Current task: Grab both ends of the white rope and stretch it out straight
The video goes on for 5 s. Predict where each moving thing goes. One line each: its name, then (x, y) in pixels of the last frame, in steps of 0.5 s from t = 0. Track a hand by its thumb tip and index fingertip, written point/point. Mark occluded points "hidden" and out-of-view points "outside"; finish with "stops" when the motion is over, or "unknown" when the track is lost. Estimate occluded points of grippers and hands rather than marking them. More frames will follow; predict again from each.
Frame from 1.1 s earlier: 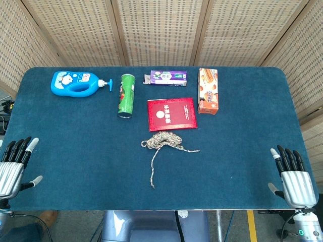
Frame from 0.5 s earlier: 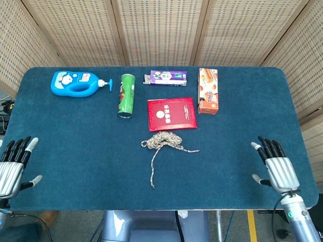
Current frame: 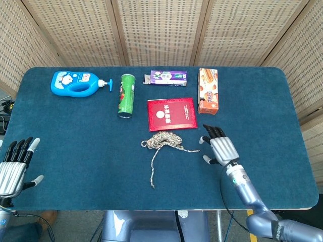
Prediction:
left robot hand: (43, 176)/(39, 139) (44, 176)/(40, 138) (44, 175)/(41, 138) (44, 175)/(40, 138) (46, 175)/(44, 138) (79, 170)/(91, 147) (126, 168)/(135, 161) (149, 170)/(153, 167) (159, 177)/(165, 175) stops
right robot hand: (203, 156)/(200, 143) (197, 155)/(194, 146) (196, 154)/(194, 149) (196, 154)/(195, 150) (196, 154)/(195, 151) (195, 154)/(194, 151) stops

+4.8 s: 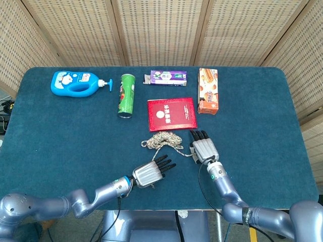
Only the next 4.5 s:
left robot hand: (159, 178)/(164, 177) (159, 178)/(163, 177) (159, 178)/(163, 177) (156, 175)/(159, 174) (141, 164)/(145, 163) (111, 145)/(114, 142) (90, 136)/(93, 133) (90, 140)/(95, 130) (68, 148)/(69, 116) (45, 164)/(38, 126)
right robot hand: (194, 155)/(193, 153) (194, 156)/(194, 153) (195, 156)/(194, 153) (195, 156)/(195, 153) (200, 152)/(199, 150) (209, 145)/(209, 142) (226, 142)/(225, 139) (222, 144)/(221, 137) (229, 147)/(229, 119) (248, 162)/(247, 129)

